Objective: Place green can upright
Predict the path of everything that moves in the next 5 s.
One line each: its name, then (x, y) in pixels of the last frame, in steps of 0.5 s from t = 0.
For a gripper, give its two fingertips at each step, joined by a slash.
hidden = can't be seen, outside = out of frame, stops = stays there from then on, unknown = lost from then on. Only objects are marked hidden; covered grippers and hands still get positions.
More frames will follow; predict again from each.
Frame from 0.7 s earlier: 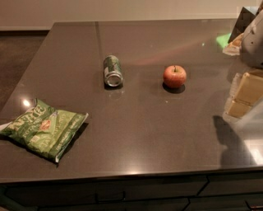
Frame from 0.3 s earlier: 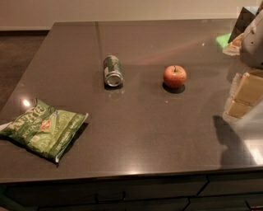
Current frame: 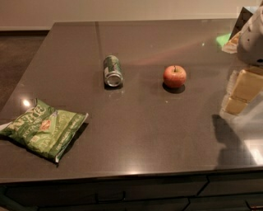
robot gripper: (226, 115)/(224, 50) (196, 102)/(211, 45) (169, 91)/(194, 40) (145, 82)/(175, 38) (126, 76)/(162, 39) (111, 71)/(152, 42) (101, 70)/(145, 47) (93, 69)/(138, 50) (87, 70)/(133, 53) (92, 71)/(131, 59) (98, 71)/(123, 63)

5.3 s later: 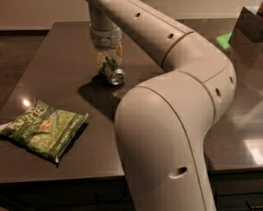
green can: (111, 70) (109, 65) (106, 58) (106, 55) (107, 55) (107, 55) (108, 53) (109, 55) (111, 58) (112, 60) (113, 61)
robot gripper: (101, 70)/(119, 64) (97, 65)/(116, 59) (93, 57)/(112, 51) (92, 55)/(109, 47) (94, 56)/(109, 46) (95, 57)/(109, 45) (97, 54)/(111, 42) (98, 57)/(111, 44) (101, 59)/(115, 45) (103, 61)/(117, 47) (105, 63)/(120, 49)

